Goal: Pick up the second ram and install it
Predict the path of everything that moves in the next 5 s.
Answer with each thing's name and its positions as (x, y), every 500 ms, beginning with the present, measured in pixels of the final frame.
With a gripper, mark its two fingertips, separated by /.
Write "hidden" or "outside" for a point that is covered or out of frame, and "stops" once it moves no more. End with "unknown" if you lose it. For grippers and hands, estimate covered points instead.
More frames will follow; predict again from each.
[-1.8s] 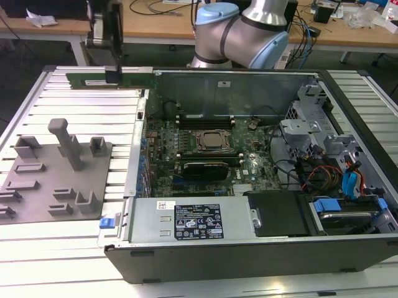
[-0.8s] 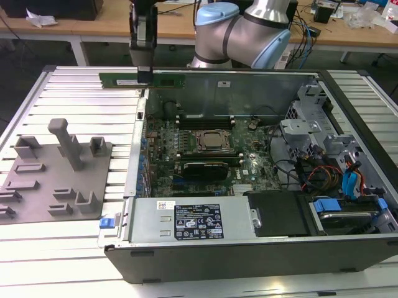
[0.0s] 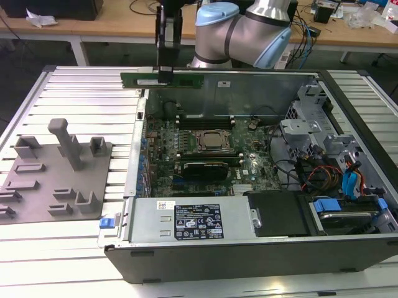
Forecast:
green RAM stick: (162, 81) (175, 81) (188, 82) (200, 84) (209, 85) (216, 87) (221, 89) (226, 91) (226, 97) (227, 103) (229, 106)
gripper: (167, 79)/(167, 80) (182, 80)/(182, 81) (192, 81)/(192, 82) (201, 81)/(201, 82) (212, 83)/(212, 85) (218, 85)/(218, 86) (225, 86)/(225, 87) (228, 89)/(229, 90) (229, 95)/(229, 96) (229, 105)/(229, 106) (231, 105)/(231, 106)

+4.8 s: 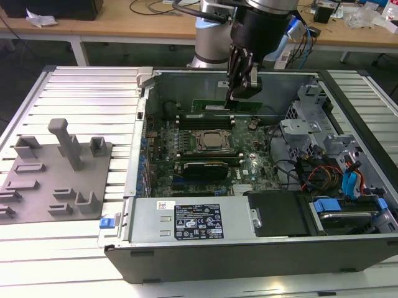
green RAM stick: (227, 106) (231, 107) (233, 109) (232, 114) (231, 118) (230, 122) (229, 125) (229, 126) (229, 127) stops
gripper: (229, 105)/(229, 106) (235, 105)/(235, 107) (234, 108)/(234, 109) (233, 113)/(233, 114) (232, 118)/(233, 119) (231, 121)/(232, 122) (231, 124)/(231, 125) (231, 126)/(231, 127) stops

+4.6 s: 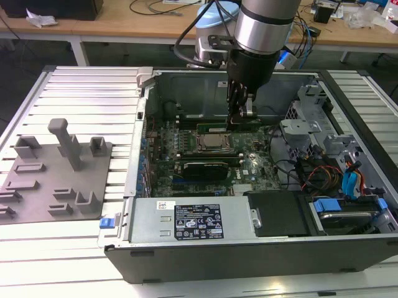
green RAM stick: (229, 128) (228, 130) (228, 132) (228, 133) (227, 135) (227, 137) (227, 138) (226, 140) (226, 141) (225, 143) (221, 144)
gripper: (230, 127)/(231, 128) (230, 128)/(230, 129) (230, 130)/(230, 131) (229, 132)/(230, 133) (229, 135)/(229, 136) (229, 136)/(229, 137) (228, 138)/(229, 139) (228, 140)/(228, 141) (228, 141)/(228, 142) (225, 142)/(226, 143) (220, 143)/(221, 144)

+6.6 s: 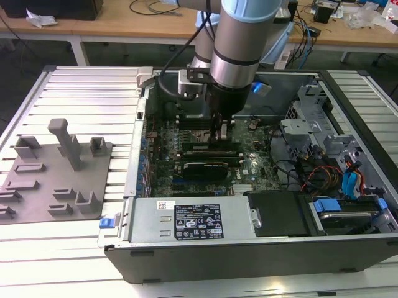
gripper: (212, 146)/(212, 147) (212, 150)/(212, 151) (212, 151)/(212, 152) (212, 151)/(212, 152) (212, 152)/(212, 153) (212, 153)/(212, 154) (212, 153)/(212, 154) (212, 153)/(212, 155) (212, 150)/(213, 154) (214, 139)/(214, 141) (214, 138)/(214, 138)

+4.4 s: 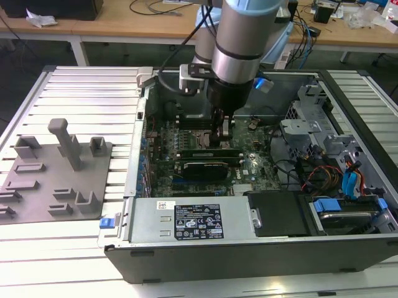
gripper: (213, 140)/(214, 144) (214, 138)/(214, 138) (217, 139)/(217, 139) (227, 145)/(227, 145) (230, 145)/(230, 145) (234, 144)/(234, 145) (237, 149)/(237, 149) (237, 151)/(237, 151) stops

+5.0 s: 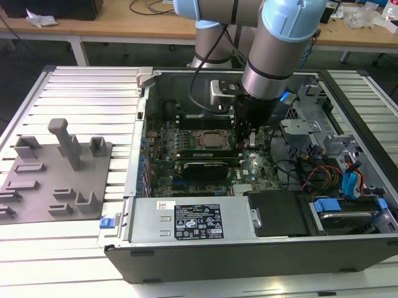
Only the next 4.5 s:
gripper: (236, 152)/(236, 152) (234, 149)/(234, 149) (224, 148)/(224, 149) (210, 148)/(210, 148) (199, 147)/(199, 147) (190, 147)/(190, 147) (190, 151)/(190, 151) (191, 151)/(191, 151) (200, 147)/(200, 147) (206, 145)/(206, 145)

